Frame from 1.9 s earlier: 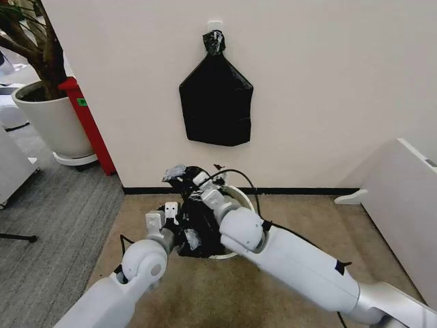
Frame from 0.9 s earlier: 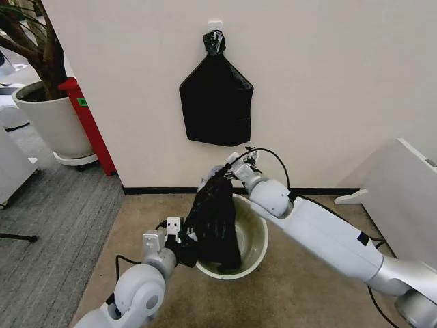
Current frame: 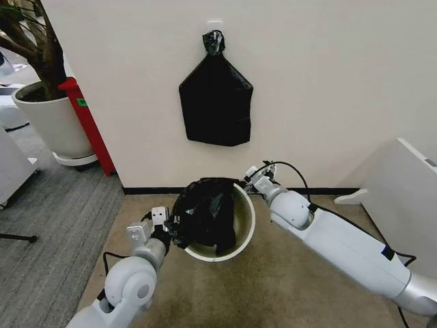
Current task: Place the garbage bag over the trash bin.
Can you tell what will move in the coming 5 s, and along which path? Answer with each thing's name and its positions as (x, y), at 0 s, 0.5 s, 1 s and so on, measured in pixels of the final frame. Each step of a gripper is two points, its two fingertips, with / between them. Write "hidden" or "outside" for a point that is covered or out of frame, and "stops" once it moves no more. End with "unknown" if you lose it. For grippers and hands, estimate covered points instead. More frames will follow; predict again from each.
black garbage bag: (206, 211) (198, 208) (198, 208) (199, 209) (199, 209) (199, 199) (197, 190) (200, 185) (200, 187) (196, 197) (197, 192)
pale green trash bin: (216, 221) (207, 216) (206, 216) (206, 216) (207, 215) (206, 207) (201, 198) (201, 193) (200, 194) (194, 201) (194, 197)
robot's left gripper: (179, 210)/(180, 210) (169, 204)/(169, 204) (170, 209)/(171, 209) (174, 214)/(175, 214) (176, 210)/(176, 210) (174, 198)/(175, 198) (167, 191)/(167, 191) (165, 188)/(165, 187) (161, 191)/(161, 191) (155, 198)/(156, 197) (162, 193)/(163, 193)
robot's right gripper: (262, 162)/(245, 179) (265, 166)/(248, 182) (259, 153)/(240, 168) (250, 150)/(228, 160) (235, 160)/(211, 171) (233, 168)/(210, 179) (246, 171)/(223, 181) (257, 176)/(234, 187) (264, 174)/(241, 185) (258, 179)/(234, 188) (245, 179)/(222, 189)

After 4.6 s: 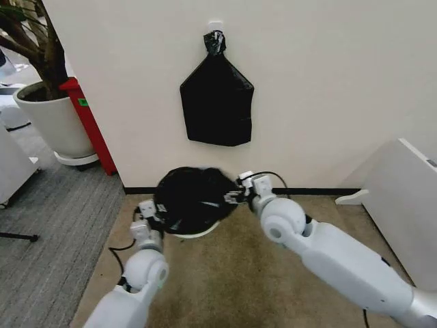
black garbage bag: (195, 200) (197, 191) (195, 186) (196, 187) (197, 187) (197, 184) (199, 184) (193, 178) (193, 182) stops
pale green trash bin: (193, 203) (195, 195) (194, 191) (194, 190) (195, 189) (195, 185) (195, 185) (190, 178) (191, 183) stops
robot's left gripper: (160, 198)/(161, 198) (160, 191)/(160, 191) (161, 191)/(162, 191) (163, 193)/(164, 192) (162, 198)/(163, 198) (164, 193)/(165, 192) (163, 190)/(163, 190) (159, 188)/(160, 188) (160, 192)/(160, 192) (160, 193)/(161, 193) (164, 195)/(164, 195)
robot's right gripper: (248, 180)/(225, 189) (248, 179)/(225, 189) (257, 181)/(235, 191) (257, 185)/(236, 196) (257, 164)/(233, 174) (244, 171)/(218, 181) (247, 193)/(223, 203) (247, 200)/(224, 211) (249, 182)/(224, 193) (247, 170)/(220, 182) (243, 181)/(218, 192)

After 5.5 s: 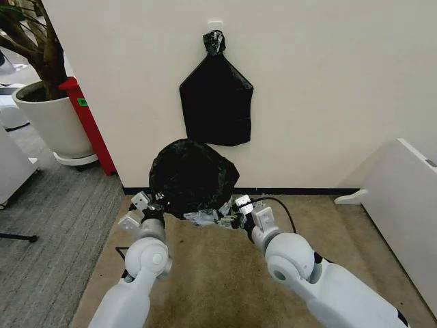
black garbage bag: (193, 181) (195, 181) (193, 183) (193, 189) (206, 210) (208, 215) (209, 220) (210, 220) (210, 219) (210, 222) (206, 218)
pale green trash bin: (190, 180) (192, 180) (193, 182) (191, 187) (206, 210) (207, 215) (209, 220) (209, 220) (209, 219) (209, 222) (206, 218)
robot's left gripper: (159, 189)/(159, 189) (163, 193)/(163, 193) (165, 200)/(165, 200) (162, 201)/(162, 200) (172, 209)/(173, 209) (180, 208)/(180, 208) (178, 211)/(178, 210) (176, 211)/(176, 211) (177, 209)/(177, 209) (178, 207)/(178, 207) (173, 211)/(174, 211)
robot's right gripper: (243, 198)/(219, 210) (243, 198)/(220, 209) (246, 201)/(224, 211) (246, 201)/(222, 212) (264, 142)/(237, 157) (245, 124)/(226, 144) (224, 144)/(221, 167) (223, 154)/(228, 177) (222, 166)/(227, 187) (222, 171)/(227, 191) (209, 156)/(214, 180)

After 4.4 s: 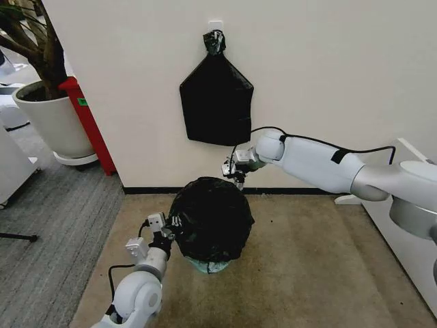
black garbage bag: (211, 223) (206, 219) (206, 215) (208, 215) (208, 213) (204, 213) (205, 216) (212, 224) (220, 227) (213, 213) (214, 207)
pale green trash bin: (210, 222) (206, 219) (206, 215) (207, 215) (206, 215) (203, 214) (204, 217) (212, 225) (220, 228) (213, 214) (214, 208)
robot's left gripper: (178, 207)/(178, 207) (173, 210)/(174, 210) (174, 209)/(174, 209) (175, 208)/(175, 208) (175, 209)/(175, 209) (172, 208)/(173, 208) (171, 215)/(171, 215) (182, 223)/(182, 223) (194, 231)/(194, 231) (186, 208)/(186, 208) (187, 206)/(187, 206)
robot's right gripper: (222, 170)/(227, 191) (211, 162)/(216, 184) (212, 154)/(216, 177) (219, 157)/(223, 178) (222, 145)/(225, 166) (221, 147)/(224, 166) (239, 106)/(232, 126) (284, 108)/(260, 119) (252, 129)/(226, 144) (222, 174)/(211, 180) (212, 199)/(212, 199)

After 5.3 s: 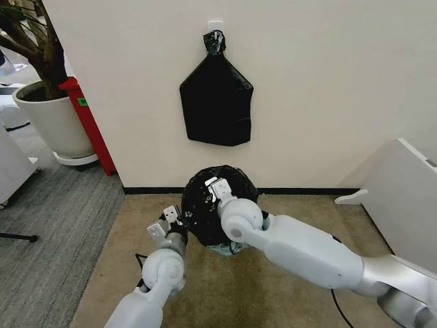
black garbage bag: (219, 208) (217, 208) (215, 208) (213, 209) (211, 209) (222, 225) (226, 240) (219, 241) (218, 237) stops
pale green trash bin: (219, 209) (217, 209) (215, 209) (213, 209) (211, 210) (221, 226) (225, 241) (219, 242) stops
robot's left gripper: (190, 208)/(190, 208) (184, 205)/(185, 205) (186, 207)/(186, 207) (181, 207)/(181, 207) (180, 207)/(180, 207) (193, 226)/(194, 226) (195, 241)/(195, 241) (187, 240)/(188, 240) (179, 237)/(191, 230) (168, 242)/(191, 228) (150, 203)/(176, 198)
robot's right gripper: (211, 192)/(211, 192) (216, 198)/(216, 198) (224, 199)/(224, 199) (219, 193)/(219, 193) (211, 194)/(211, 194) (253, 124)/(244, 128) (251, 140)/(225, 151) (249, 149)/(218, 164) (245, 154)/(215, 170) (241, 157)/(211, 172) (259, 140)/(228, 149)

